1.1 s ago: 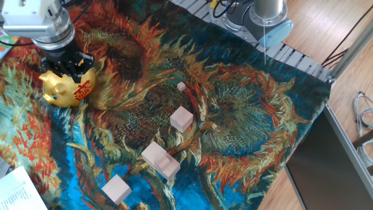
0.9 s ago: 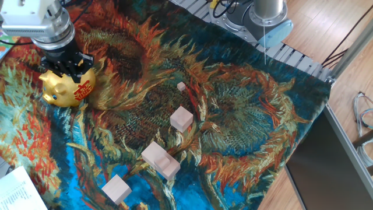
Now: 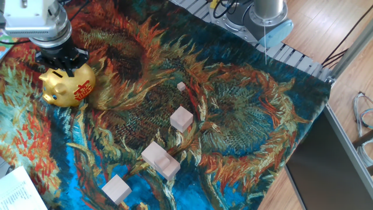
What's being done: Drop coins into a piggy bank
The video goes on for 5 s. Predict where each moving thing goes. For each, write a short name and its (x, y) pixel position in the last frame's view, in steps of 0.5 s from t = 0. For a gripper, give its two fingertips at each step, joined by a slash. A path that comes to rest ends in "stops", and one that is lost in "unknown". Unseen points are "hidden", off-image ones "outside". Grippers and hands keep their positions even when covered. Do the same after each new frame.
small coin: (71, 76) (69, 75) (67, 74) (64, 72) (60, 72) (57, 75) (56, 80) (58, 79) stops
gripper: (73, 75)/(73, 75) (71, 73)/(70, 73) (70, 74)/(69, 74) (65, 71)/(65, 71) (62, 70)/(61, 70) (58, 74)/(57, 74) (57, 81)/(56, 81) (60, 78)/(59, 79) stops

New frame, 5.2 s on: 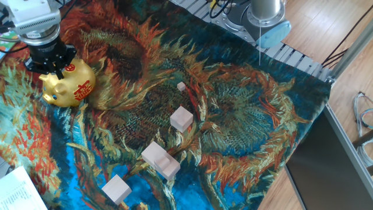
gripper: (62, 78)/(61, 78) (63, 78)/(63, 78) (64, 78)/(64, 78) (71, 75)/(59, 81) (69, 74)/(59, 78) (65, 80)/(64, 80) (63, 82)/(63, 82) (70, 89)/(70, 89) (75, 94)/(75, 94) (91, 102)/(90, 102) (102, 110)/(101, 110)

